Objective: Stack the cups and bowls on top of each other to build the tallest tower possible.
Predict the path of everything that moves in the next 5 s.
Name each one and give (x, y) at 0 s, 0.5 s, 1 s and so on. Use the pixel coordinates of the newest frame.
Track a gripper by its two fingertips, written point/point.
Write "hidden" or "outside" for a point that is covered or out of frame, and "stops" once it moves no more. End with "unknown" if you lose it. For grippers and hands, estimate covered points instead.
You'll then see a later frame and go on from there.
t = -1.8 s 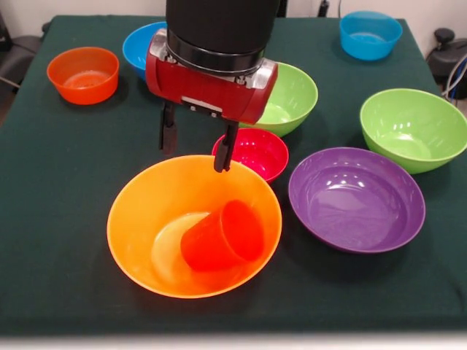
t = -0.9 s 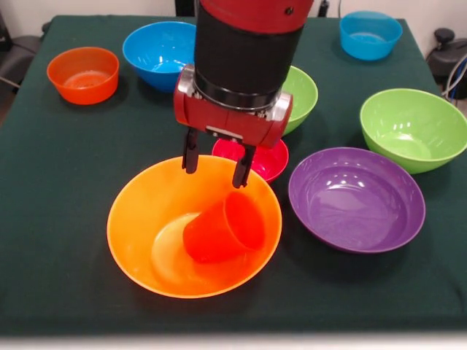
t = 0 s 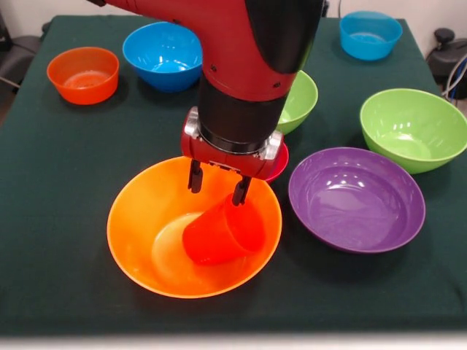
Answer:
translucent red-orange cup: (223, 230) (223, 230) (224, 228) (218, 223) (209, 217) (175, 230) (196, 249) (199, 248) (185, 247) (182, 247) (179, 246)
red gripper with black fingers: (195, 191)/(238, 204) (194, 192)/(237, 205) (193, 195)/(234, 207) (181, 194)/(223, 206) (162, 190)/(205, 202) (123, 176)/(166, 192) (121, 178)/(166, 196) (131, 191)/(176, 207) (134, 222)/(179, 238) (143, 231)/(186, 251) (148, 222)/(189, 247)

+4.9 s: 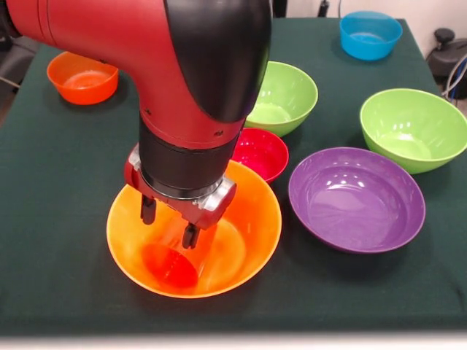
red gripper with black fingers: (147, 222)/(188, 247) (150, 219)/(192, 246) (151, 209)/(196, 237) (137, 207)/(181, 236) (122, 214)/(164, 243) (172, 242)/(224, 250) (211, 238)/(260, 213) (203, 205)/(252, 174) (189, 188)/(239, 154) (171, 184)/(223, 150) (169, 198)/(220, 166)

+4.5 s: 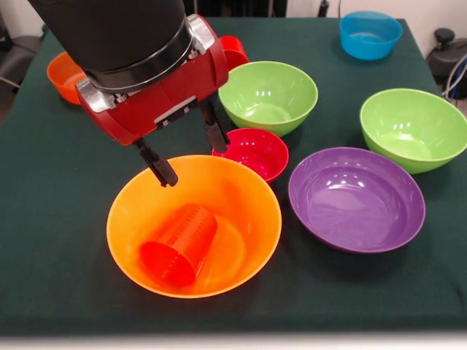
red gripper with black fingers: (171, 184)/(223, 150) (169, 198)/(220, 166) (166, 210)/(214, 181) (170, 219)/(214, 192) (156, 222)/(199, 197) (120, 227)/(165, 203) (106, 245)/(152, 220) (125, 266)/(172, 240) (141, 272)/(186, 247) (150, 273)/(193, 249) (153, 271)/(195, 248)

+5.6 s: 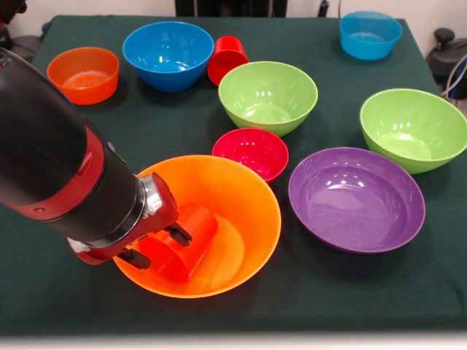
red gripper with black fingers: (147, 265)/(188, 243) (145, 260)/(185, 237) (180, 260)/(219, 235) (243, 259)/(280, 231) (235, 248)/(273, 220) (159, 239)/(201, 213) (139, 238)/(182, 211) (140, 232)/(186, 218) (76, 150)/(118, 167) (51, 34)/(74, 70) (108, 9)/(127, 56)

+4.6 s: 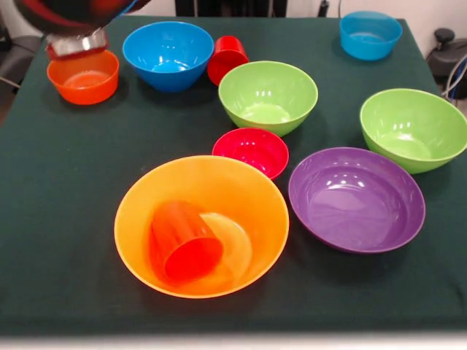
translucent red-orange cup: (186, 242) (186, 242) (186, 242) (186, 242) (186, 242) (181, 249) (178, 252) stops
large orange bowl: (201, 227) (201, 227) (201, 227) (201, 227) (201, 227) (196, 236) (193, 239) stops
red gripper with black fingers: (50, 11)/(68, 51) (123, 9)/(142, 58) (153, 44)/(172, 88) (179, 75)/(198, 114) (201, 100)/(216, 136) (209, 119)/(222, 155) (211, 127)/(224, 163) (224, 100)/(238, 136) (212, 85)/(227, 124) (182, 95)/(199, 131) (168, 109)/(186, 143)

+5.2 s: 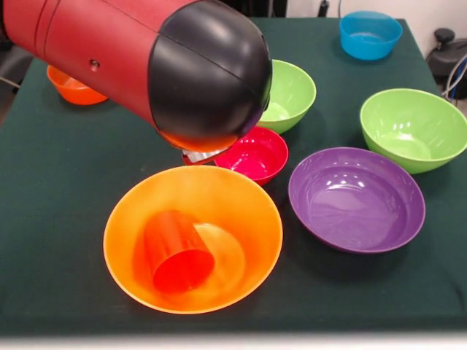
red gripper with black fingers: (167, 114)/(185, 149) (175, 124)/(194, 160) (180, 135)/(200, 171) (186, 144)/(207, 179) (174, 154)/(193, 190) (157, 163)/(176, 200) (161, 173)/(180, 209) (164, 175)/(184, 212) (164, 176)/(185, 214) (165, 181)/(185, 220) (164, 186)/(185, 226)

